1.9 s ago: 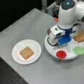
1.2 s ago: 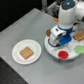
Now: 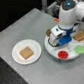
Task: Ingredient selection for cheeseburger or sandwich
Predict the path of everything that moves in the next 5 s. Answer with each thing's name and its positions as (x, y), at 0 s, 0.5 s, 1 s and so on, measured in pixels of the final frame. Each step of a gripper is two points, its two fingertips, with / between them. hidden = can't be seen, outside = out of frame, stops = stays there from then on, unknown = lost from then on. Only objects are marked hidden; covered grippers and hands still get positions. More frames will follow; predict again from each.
brown burger patty: (51, 33) (51, 33) (51, 32) (51, 32) (52, 32) (52, 32) stops
red tomato slice: (63, 55) (63, 55) (63, 55) (62, 55) (61, 54) (60, 54) (60, 54) stops
green lettuce leaf: (80, 49) (80, 49) (80, 50) (79, 50) (79, 51) (79, 51) (78, 51) stops
bread slice: (80, 35) (80, 35) (80, 36) (80, 36) (80, 37) (80, 37) stops
gripper: (59, 45)/(69, 40) (59, 44)/(70, 40) (59, 44)/(70, 40) (59, 43)/(70, 40) (59, 43)/(70, 40) (59, 42)/(71, 40) (59, 41)/(71, 38) (57, 38)/(69, 37) (53, 32)/(65, 32) (50, 27)/(62, 28) (47, 23)/(59, 25)

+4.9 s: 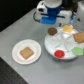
gripper: (47, 24)/(59, 26) (46, 20)/(56, 23) (45, 17)/(54, 19) (46, 16)/(54, 18) (48, 19)/(54, 20) (47, 23)/(53, 22) (49, 26)/(54, 23) (49, 29)/(54, 24) (48, 30)/(53, 25) (48, 30)/(53, 25) (49, 30)/(53, 25)

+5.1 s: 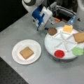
brown burger patty: (52, 31) (52, 31) (52, 31) (52, 31) (53, 31) (52, 31) (51, 30) (49, 30) (45, 28) (38, 33) (28, 40)
gripper: (49, 30)/(53, 25) (49, 30)/(53, 24) (50, 32)/(53, 26) (49, 32)/(53, 27) (49, 31)/(52, 27) (50, 30)/(51, 29) (50, 30)/(50, 30) (46, 28)/(47, 28) (42, 27)/(42, 27) (35, 32)/(35, 32) (25, 39)/(25, 38)

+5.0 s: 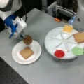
brown burger patty: (28, 40) (23, 43) (24, 45) (24, 47) (25, 48) (25, 49) (26, 49) (26, 50) (29, 53) stops
gripper: (25, 39)/(25, 38) (21, 42)/(21, 42) (21, 43)/(21, 43) (22, 46)/(22, 46) (23, 47)/(23, 47) (24, 48)/(24, 48) (24, 48)/(24, 48) (24, 49)/(24, 49) (22, 49)/(25, 49) (20, 49)/(26, 49) (18, 47)/(25, 47)

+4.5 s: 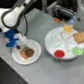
gripper: (20, 49)/(26, 49) (18, 47)/(25, 47) (23, 44)/(30, 46) (31, 38)/(39, 41) (40, 33)/(49, 37) (50, 31)/(59, 37) (53, 31)/(63, 36) (58, 32)/(67, 38) (58, 33)/(67, 39) (59, 35)/(69, 41) (60, 35)/(69, 42)

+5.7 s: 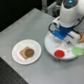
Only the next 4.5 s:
red tomato slice: (59, 54) (59, 54) (59, 54) (59, 54) (59, 54) (60, 54) (62, 54) (67, 54) (71, 54) (73, 53)
green lettuce leaf: (78, 51) (78, 51) (78, 51) (78, 51) (78, 51) (79, 51) (80, 49) (81, 46) (82, 43) (82, 41)
bread slice: (80, 38) (80, 38) (80, 38) (80, 38) (80, 38) (80, 37) (79, 35) (77, 32) (74, 31) (72, 30)
gripper: (60, 36)/(69, 42) (60, 37)/(69, 43) (60, 38)/(69, 44) (60, 38)/(69, 44) (59, 38)/(69, 43) (59, 38)/(69, 43) (58, 39)/(69, 43) (58, 40)/(69, 42) (57, 41)/(69, 41) (57, 42)/(68, 41)

